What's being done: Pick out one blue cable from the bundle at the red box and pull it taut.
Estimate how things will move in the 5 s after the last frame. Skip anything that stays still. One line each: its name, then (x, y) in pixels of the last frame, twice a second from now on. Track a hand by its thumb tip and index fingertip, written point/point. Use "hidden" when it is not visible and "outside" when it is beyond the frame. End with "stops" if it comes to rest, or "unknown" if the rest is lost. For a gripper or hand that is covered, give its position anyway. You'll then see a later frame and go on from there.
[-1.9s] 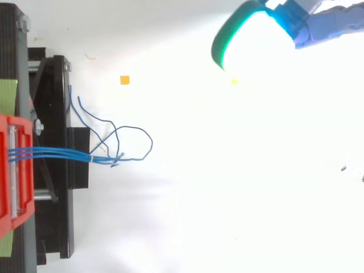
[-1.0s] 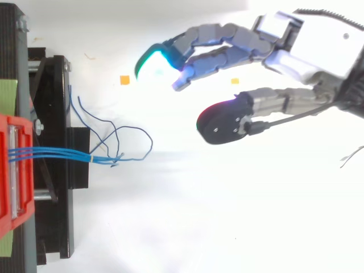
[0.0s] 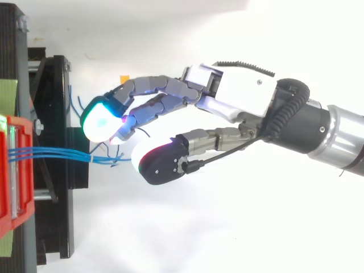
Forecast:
blue cable: (85, 154) (86, 155) (86, 157) (87, 159) (90, 154) (93, 155) (96, 159) (97, 161) (98, 158) (97, 155) (97, 154)
blue cable: (84, 157) (85, 159) (85, 160) (86, 163) (89, 158) (92, 158) (94, 162) (96, 164) (97, 161) (96, 158) (96, 157)
blue cable: (83, 160) (84, 161) (84, 163) (85, 165) (88, 160) (90, 160) (93, 164) (95, 166) (96, 164) (94, 160) (94, 159)
robot hand with glowing fingertips: (134, 166)/(94, 140) (128, 175)/(88, 158) (125, 185)/(81, 176) (121, 193)/(73, 186) (113, 182)/(79, 184) (107, 177)/(84, 185) (108, 180)/(89, 190) (110, 184)/(92, 193) (114, 187)/(94, 191) (113, 186)/(90, 187) (110, 184)/(91, 186)

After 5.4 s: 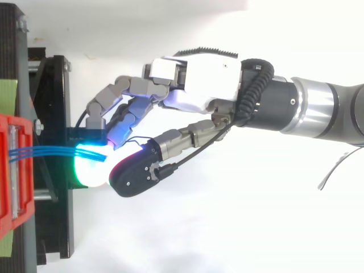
blue cable: (97, 153) (95, 152) (95, 150) (96, 149) (97, 148) (99, 148) (99, 147) (99, 146) (100, 146) stops
blue cable: (96, 156) (94, 155) (94, 154) (95, 152) (96, 151) (97, 151) (98, 150) (98, 150) (99, 149) stops
blue cable: (94, 159) (93, 157) (93, 156) (94, 155) (95, 154) (96, 153) (97, 152) (97, 152) (97, 152) stops
robot hand with glowing fingertips: (107, 183)/(91, 186) (104, 184)/(89, 183) (106, 191)/(88, 182) (108, 191)/(89, 181) (105, 186)/(91, 180) (103, 181)/(92, 178) (106, 186)/(91, 178) (101, 177)/(89, 178) (94, 165)/(88, 177) (97, 171)/(89, 177) (106, 184)/(90, 175)

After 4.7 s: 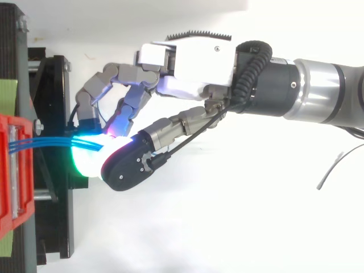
blue cable: (100, 145) (100, 142) (100, 142) (100, 142) (99, 144) (98, 146) (96, 147) (96, 150) (96, 154) (99, 151) (100, 147)
blue cable: (98, 148) (98, 146) (98, 146) (98, 145) (98, 148) (96, 150) (95, 150) (94, 153) (95, 157) (97, 154) (99, 151)
blue cable: (97, 150) (97, 148) (97, 148) (97, 148) (97, 150) (95, 152) (94, 153) (93, 155) (94, 160) (96, 156) (98, 153)
robot hand with glowing fingertips: (101, 176)/(90, 176) (109, 190)/(90, 174) (97, 158)/(85, 172) (90, 156)/(86, 172) (93, 163)/(86, 173) (98, 173)/(78, 172) (93, 175)/(79, 174) (101, 184)/(86, 179) (109, 192)/(91, 184) (104, 178)/(97, 181) (105, 174)/(101, 177)

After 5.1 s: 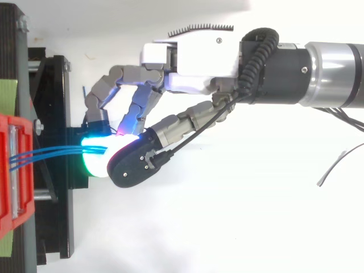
robot hand with glowing fingertips: (105, 173)/(101, 176) (114, 182)/(103, 175) (113, 180)/(102, 174) (104, 169)/(100, 173) (104, 169)/(103, 172) (111, 177)/(105, 173) (115, 181)/(103, 173) (106, 169)/(100, 173) (111, 177)/(104, 172) (119, 186)/(104, 173) (112, 176)/(105, 173)

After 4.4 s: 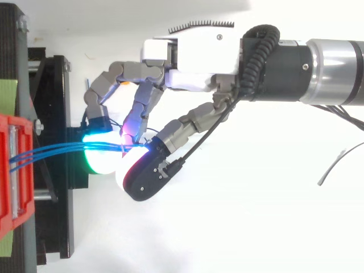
robot hand with glowing fingertips: (120, 188)/(104, 173) (113, 178)/(105, 173) (106, 169)/(106, 172) (108, 171)/(106, 173) (107, 170)/(107, 173) (103, 167)/(108, 172) (108, 174)/(108, 172) (114, 179)/(106, 172) (102, 161)/(103, 173) (97, 154)/(101, 173) (96, 157)/(99, 174)

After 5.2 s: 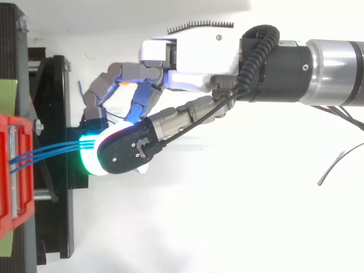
blue cable: (101, 141) (105, 143) (106, 144) (105, 144) (105, 143) (104, 144) (102, 143) (102, 142) (105, 142) (110, 141) (109, 141)
blue cable: (100, 144) (103, 149) (104, 151) (104, 152) (103, 150) (102, 151) (100, 151) (100, 152) (102, 160) (105, 175) (105, 171)
blue cable: (98, 147) (100, 153) (100, 159) (99, 164) (96, 174) (89, 184) (86, 178) stops
robot hand with glowing fingertips: (95, 159)/(99, 175) (101, 165)/(105, 174) (106, 171)/(108, 173) (111, 178)/(108, 173) (119, 188)/(108, 172) (126, 193)/(104, 174) (107, 168)/(98, 175) (99, 159)/(99, 175) (106, 174)/(101, 175) (119, 191)/(105, 173) (127, 197)/(104, 174)

